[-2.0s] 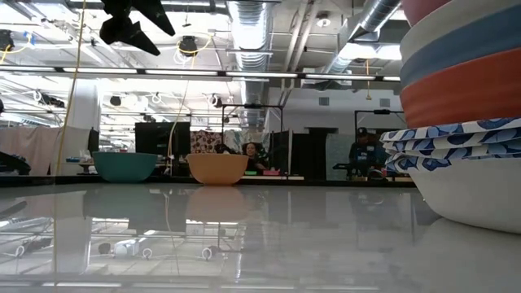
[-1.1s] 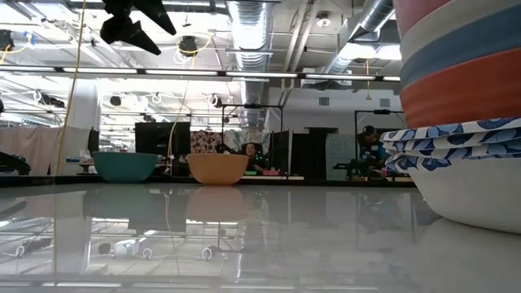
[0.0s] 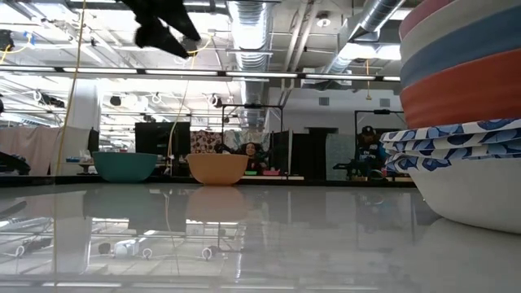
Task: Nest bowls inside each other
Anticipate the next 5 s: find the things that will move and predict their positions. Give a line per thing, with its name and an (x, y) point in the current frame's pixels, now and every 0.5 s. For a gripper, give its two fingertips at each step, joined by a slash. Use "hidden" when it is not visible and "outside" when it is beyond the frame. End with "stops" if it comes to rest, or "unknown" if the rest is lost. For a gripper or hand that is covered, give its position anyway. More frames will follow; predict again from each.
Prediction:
orange bowl: (217, 168) (217, 168) (217, 168) (206, 160) (225, 128) (270, 86) (272, 81) (277, 85) (280, 85) (274, 69) (291, 90)
robot's left gripper: (188, 57)/(199, 42) (220, 106)/(228, 103) (208, 157)/(212, 164) (201, 165)/(201, 165) (215, 140)/(215, 140) (253, 104)/(253, 104) (249, 101)/(249, 101) (256, 99)/(256, 99) (267, 74)/(263, 88) (252, 36)/(256, 53) (240, 14)/(251, 13)
robot's right gripper: (508, 8)/(503, 49) (462, 24)/(463, 53) (455, 23)/(458, 52) (392, 51)/(407, 67) (352, 73)/(368, 81) (292, 30)/(301, 40) (282, 63)/(292, 66) (293, 75)/(294, 75) (295, 76)/(295, 77) (294, 74)/(295, 74) (308, 90)/(308, 90)

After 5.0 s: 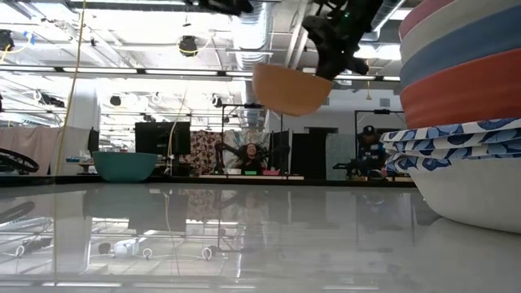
orange bowl: (291, 90) hidden hidden hidden (444, 2) stops
teal bowl: (125, 166) (125, 166) (125, 166) (125, 166) (125, 166) (125, 166) (125, 166) (125, 166) (125, 166) (138, 164) (182, 110)
robot's left gripper: (240, 14)/(251, 13) outside (179, 3)/outside (182, 9)/outside (184, 14)/(195, 1) (181, 22)/(191, 10) (152, 104)/(164, 109) (142, 139)/(154, 142) (139, 166)/(149, 170) (149, 170)/(149, 170) (177, 128)/(177, 128)
robot's right gripper: (308, 90)/(308, 90) (370, 10)/(370, 10) outside outside (515, 25)/(514, 27) outside/(505, 35) outside/(451, 4) outside/(438, 8) outside/(434, 14) outside/(424, 25) (367, 41)/(379, 54)

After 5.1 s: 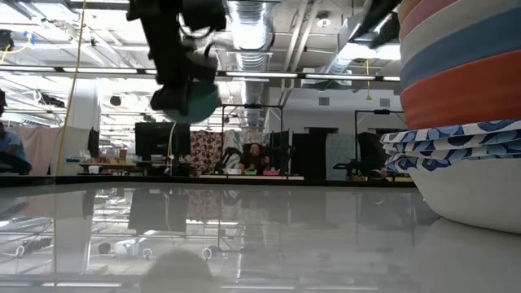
teal bowl: (190, 99) (221, 75) (250, 51) (257, 40) (263, 43) (293, 33) (335, 13) hidden hidden hidden hidden
robot's left gripper: (186, 116)/(186, 116) (217, 80)/(217, 80) (232, 71)/(232, 71) (238, 61)/(238, 61) (244, 59)/(244, 59) (264, 40)/(261, 49) outside outside outside stops
robot's right gripper: (353, 38)/(364, 51) (292, 30)/(303, 43) outside/(293, 4) (266, 11)/(278, 18) (279, 37)/(285, 40) (289, 53)/(289, 53) (316, 64)/(316, 64) outside outside outside outside

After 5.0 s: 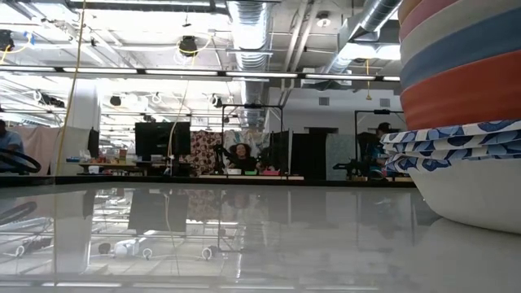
robot's left gripper: outside outside outside outside outside outside outside (136, 12)/outside (139, 52)/(133, 30) (140, 79)/(139, 60) (139, 86)/(136, 70)
robot's right gripper: outside outside (518, 22)/(517, 25) outside/(503, 29) outside outside outside outside outside/(419, 2) (423, 15)/(408, 38) (413, 37)/(401, 56)

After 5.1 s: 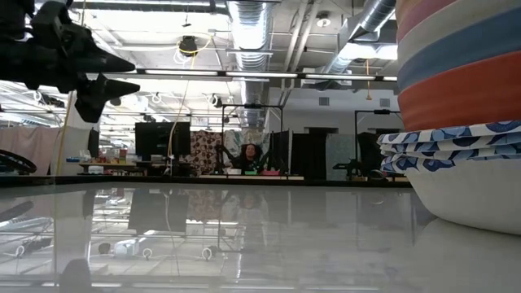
orange bowl: (440, 6) (440, 6) (435, 5) (433, 3) (434, 2) (430, 3) stops
pink bowl: (461, 33) (461, 33) (456, 30) (454, 27) stops
cream bowl: (466, 50) (466, 50) (462, 47) stops
robot's right gripper: (413, 41)/(400, 59) (410, 52)/(399, 69) stops

